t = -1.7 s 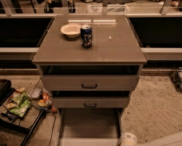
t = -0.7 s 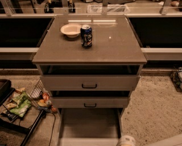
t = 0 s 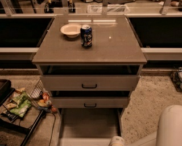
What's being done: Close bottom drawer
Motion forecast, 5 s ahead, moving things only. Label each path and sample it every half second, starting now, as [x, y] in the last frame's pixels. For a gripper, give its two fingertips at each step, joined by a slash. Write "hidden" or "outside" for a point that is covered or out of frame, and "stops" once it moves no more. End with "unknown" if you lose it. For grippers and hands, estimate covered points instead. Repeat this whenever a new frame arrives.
grey drawer with black handle: [90, 131] [90, 131] [90, 129] [90, 127] [90, 124] [90, 120] [90, 118] [90, 116] [90, 113] [90, 111] [90, 110]
robot gripper: outside outside outside outside outside outside outside [90, 145]/[92, 139] [91, 143]/[93, 137] [92, 137]/[94, 132] [93, 134]/[95, 128]

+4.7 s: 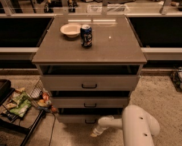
robot gripper: [93, 136]/[94, 130] [93, 133]/[95, 127] [94, 130]/[95, 124] [95, 127]/[96, 122] [95, 127]/[96, 122] [95, 127]/[96, 122] [95, 127]/[96, 122] [95, 128]/[96, 122] [94, 128]/[96, 122] [94, 131]/[97, 121] [99, 127]/[100, 119]

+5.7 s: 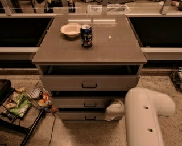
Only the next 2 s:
robot gripper: [107, 120]/[108, 113] [110, 119]/[110, 113] [111, 119]/[111, 113] [120, 120]/[119, 113] [136, 119]/[134, 112]

